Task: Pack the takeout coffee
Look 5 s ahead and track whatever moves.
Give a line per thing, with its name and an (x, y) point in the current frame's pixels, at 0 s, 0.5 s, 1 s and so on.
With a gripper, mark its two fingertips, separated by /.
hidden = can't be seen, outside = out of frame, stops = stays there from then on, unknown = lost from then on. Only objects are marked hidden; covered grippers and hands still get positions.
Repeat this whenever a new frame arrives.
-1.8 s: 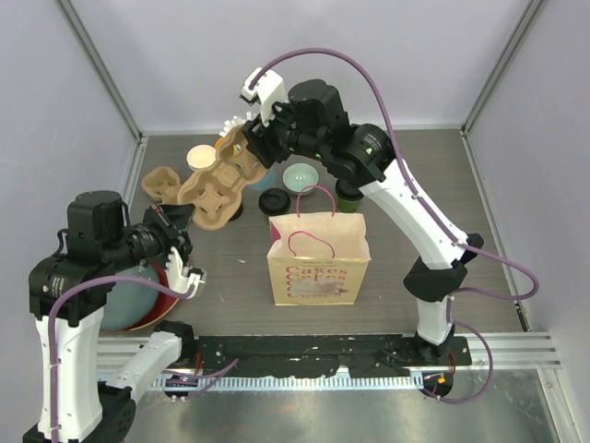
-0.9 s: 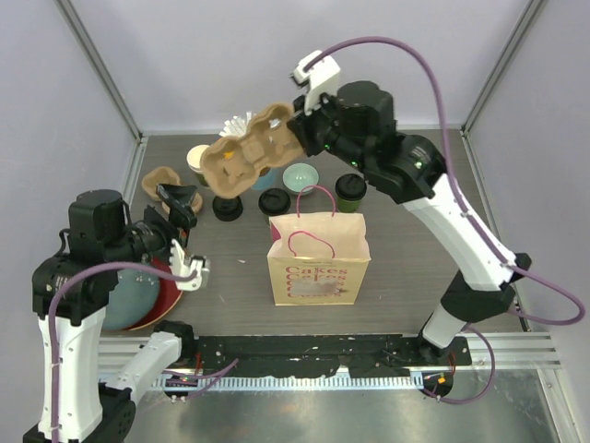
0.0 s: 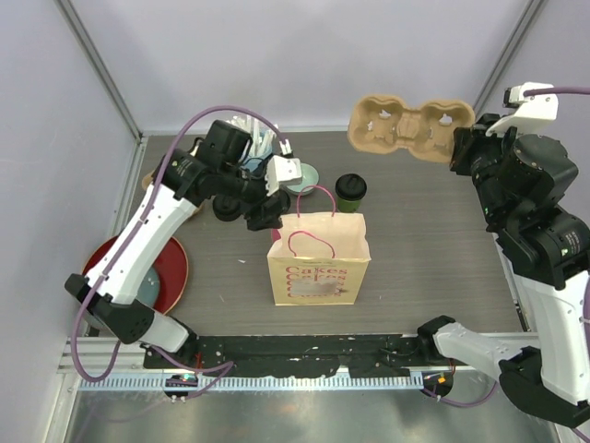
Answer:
brown cardboard cup carrier: (411, 128) (396, 140) (351, 160) (313, 199) (304, 224) (316, 235) (318, 238) (322, 242) (302, 256) (296, 259) (295, 262)
paper bag with pink handles: (318, 258) (317, 257) (306, 253) (309, 264) (309, 267) (310, 263) (310, 265) (309, 264) (307, 265) (303, 267) (303, 270)
robot's left gripper: (279, 197)/(283, 226) (293, 212)/(296, 228) (278, 226)/(278, 226) (278, 235)/(278, 235) (279, 237)/(279, 237) (278, 237)/(278, 237) (276, 236)/(276, 236) (271, 227)/(271, 227) (280, 234)/(280, 234) stops
robot's right gripper: (458, 130)/(458, 130) (444, 137)/(445, 137) (397, 145)/(398, 145) (348, 185)/(349, 185) (334, 206)/(335, 206) (348, 223)/(349, 223) (353, 224)/(354, 224) (362, 222)/(363, 222) (331, 235)/(331, 235) (334, 246)/(334, 246) (326, 248)/(330, 247)

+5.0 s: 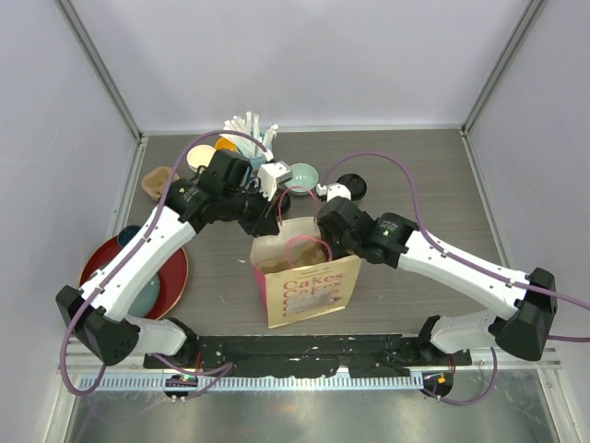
brown cardboard cup carrier: (296, 262) hidden (305, 269) (307, 270) (307, 269) (299, 270) (296, 272) (289, 271) (284, 293) (250, 281) hidden
paper bag with pink handles: (304, 270) (312, 271) (306, 271) (307, 271) (307, 271) (299, 270) (297, 271) (290, 260) (281, 283) (248, 286) (243, 287)
robot's left gripper: (278, 230)/(278, 230) (274, 230)/(274, 231) (272, 232)/(273, 232) (272, 233)/(273, 233) (271, 233)/(272, 233) (266, 232)/(266, 232) (266, 233)/(266, 233) (264, 231)/(264, 231) (255, 253)/(255, 253) (209, 259)/(209, 259) (215, 282)/(215, 282)
robot's right gripper: (325, 249)/(332, 247) (315, 237)/(341, 225) (296, 217)/(323, 199) (290, 211)/(316, 191) (293, 213)/(307, 202) (302, 214)/(313, 207) (282, 233)/(290, 227) (289, 266)/(295, 261) (295, 287)/(298, 282) (256, 283)/(259, 279) (263, 291)/(267, 284)

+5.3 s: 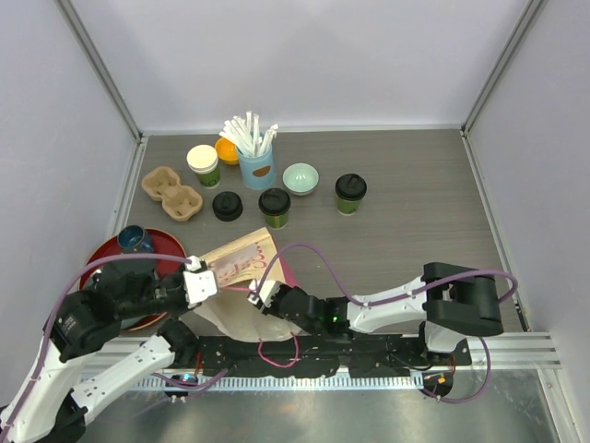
brown cardboard cup carrier: hidden (247, 272) (239, 269) (242, 273) (238, 273) (230, 266) hidden hidden hidden (238, 266) hidden
paper bag with pink handles: (246, 287) (245, 284) (249, 283) (249, 281) (237, 274) (229, 266) (228, 263) (229, 269) (234, 272) (238, 273) (233, 265)
robot's left gripper: (218, 290)/(218, 290) (222, 280)/(222, 281) (228, 270)/(228, 270) (232, 268)/(232, 268) (234, 271)/(234, 271) (224, 260)/(224, 261) (219, 260)/(219, 260) (227, 264)/(227, 264) (226, 250)/(226, 250) (233, 261)/(233, 261) (233, 254)/(233, 255)
robot's right gripper: (260, 292)/(266, 282) (252, 273)/(260, 263) (238, 271)/(254, 253) (243, 253)/(251, 246) (243, 246)/(247, 242) (248, 273)/(251, 270) (239, 272)/(241, 269) (229, 265)/(229, 264) (244, 272)/(244, 271) (240, 263)/(240, 262) (233, 265)/(238, 258)

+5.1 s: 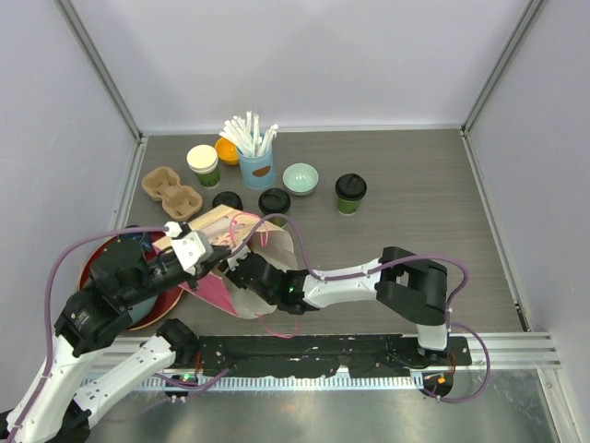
brown cardboard cup carrier: hidden hidden (273, 281) (285, 286) (290, 281) (290, 278) (290, 278) (290, 276) hidden hidden hidden
paper bag with pink handles: (231, 263) (251, 267) (277, 269) (290, 274) (287, 273) (288, 270) (289, 269) (287, 267) (278, 262) (269, 257) (265, 255)
robot's left gripper: (234, 251)/(234, 251) (241, 258)/(241, 259) (242, 258)/(242, 258) (247, 265)/(247, 265) (238, 243)/(253, 262) (239, 239)/(259, 257) (243, 242)/(262, 258) (215, 226)/(244, 245) (179, 223)/(215, 233) (174, 226)/(210, 236) (174, 226)/(211, 236)
robot's right gripper: (230, 263)/(239, 253) (243, 265)/(256, 250) (261, 283)/(271, 265) (267, 284)/(276, 262) (255, 268)/(268, 244) (308, 204)/(333, 187) (317, 218)/(327, 209) (316, 219)/(316, 219) (306, 218)/(306, 218) (298, 221)/(306, 218) (316, 169)/(341, 161)

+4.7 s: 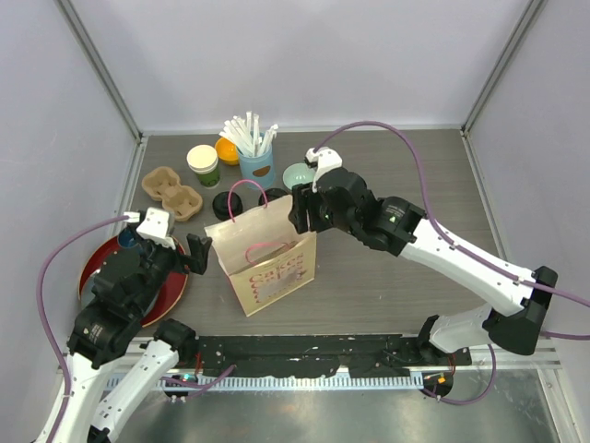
green cup with black lid: hidden hidden hidden (349, 194) (350, 196) (350, 197) (353, 193) (344, 170) (296, 188) (259, 235) (248, 247)
robot's left gripper: (174, 226)/(210, 236) (178, 227)/(213, 238) (184, 225)/(218, 236) (186, 224)/(220, 236) (187, 224)/(219, 236) (186, 222)/(219, 234) (190, 224)/(222, 236) (205, 216)/(233, 227) (213, 223)/(235, 234) (204, 218)/(226, 229) (204, 220)/(225, 230)
robot's right gripper: (291, 217)/(311, 210) (347, 148)/(370, 139) (352, 173)/(362, 163) (353, 178)/(361, 169) (353, 178)/(359, 171) (353, 179)/(354, 176) (363, 177)/(364, 175) (370, 149)/(372, 148) (309, 170)/(311, 168) (261, 216)/(262, 213) (251, 227)/(252, 225)

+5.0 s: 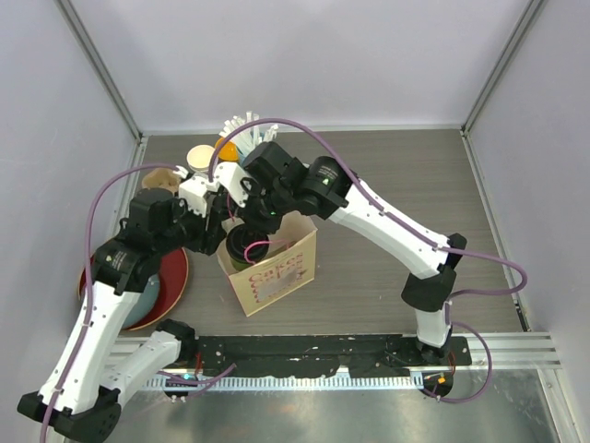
brown cardboard cup carrier: hidden hidden (272, 265) (274, 269) (277, 275) (278, 277) (278, 277) (274, 274) (271, 270) (270, 270) (265, 270)
paper bag with pink handles: (265, 255) (265, 257) (265, 259) (265, 262) (267, 264) (268, 266) (268, 266) (267, 263) (266, 261) (264, 262) (257, 263)
green cup with black lid: (247, 247) (251, 254) (254, 260) (257, 269) (259, 279) (260, 282) (259, 282) (255, 279) (251, 275) (247, 275) (240, 278)
robot's left gripper: (207, 223)/(226, 232) (222, 241)/(222, 241) (223, 243)/(223, 243) (224, 242)/(225, 242) (223, 241)/(223, 241) (223, 241)/(224, 241) (225, 242)/(225, 242) (226, 242)/(226, 242) (227, 246)/(227, 246) (223, 246)/(224, 246) (207, 247)/(208, 247)
robot's right gripper: (250, 229)/(251, 226) (245, 233)/(246, 231) (255, 242)/(256, 240) (260, 265)/(262, 263) (265, 271)/(267, 269) (265, 269)/(266, 266) (267, 270)/(268, 268) (263, 267)/(267, 260) (254, 260)/(266, 242) (247, 245)/(260, 224) (307, 155)/(328, 144)

